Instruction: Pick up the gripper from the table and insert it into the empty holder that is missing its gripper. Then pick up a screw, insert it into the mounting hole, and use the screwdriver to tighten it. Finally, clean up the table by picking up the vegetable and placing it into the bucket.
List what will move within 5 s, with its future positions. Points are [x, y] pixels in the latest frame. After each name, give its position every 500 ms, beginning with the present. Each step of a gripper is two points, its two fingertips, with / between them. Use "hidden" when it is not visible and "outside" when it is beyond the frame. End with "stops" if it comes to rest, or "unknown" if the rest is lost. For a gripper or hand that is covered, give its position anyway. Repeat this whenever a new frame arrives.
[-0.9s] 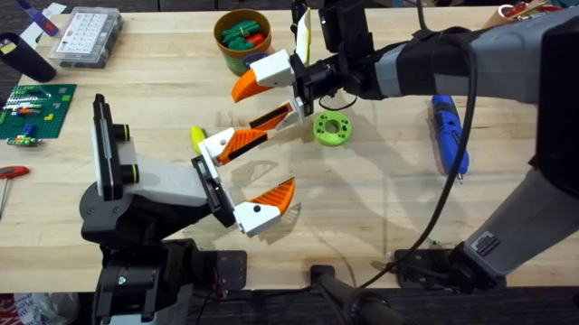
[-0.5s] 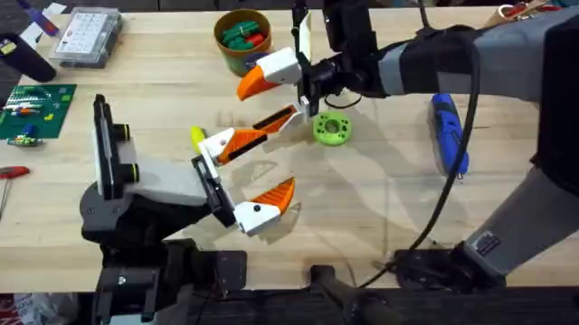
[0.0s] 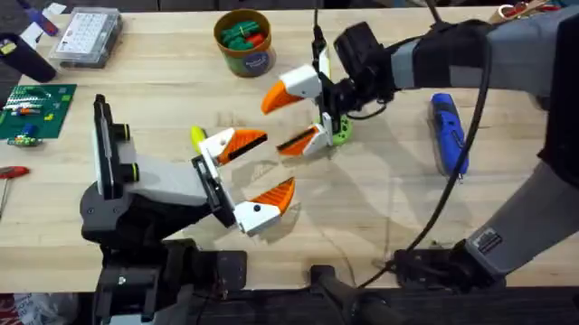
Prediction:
robot's right gripper: [265, 111]/[278, 145] [272, 119]/[278, 140] [265, 115]/[272, 136] [252, 125]/[260, 142] [250, 132]/[256, 142] [251, 133]/[255, 140] [253, 137]/[253, 137] stops

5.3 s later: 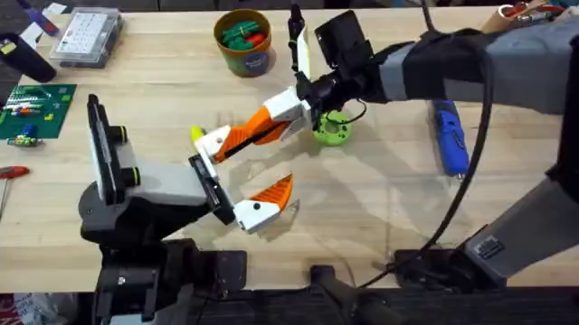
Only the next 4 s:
robot's right gripper: [250, 134]/[250, 134] [248, 135]/[248, 135] [247, 136]/[247, 136] [245, 135]/[245, 135] [246, 136]/[246, 136] [228, 135]/[248, 155] [237, 121]/[254, 140] [296, 108]/[321, 119] [352, 120]/[393, 109]

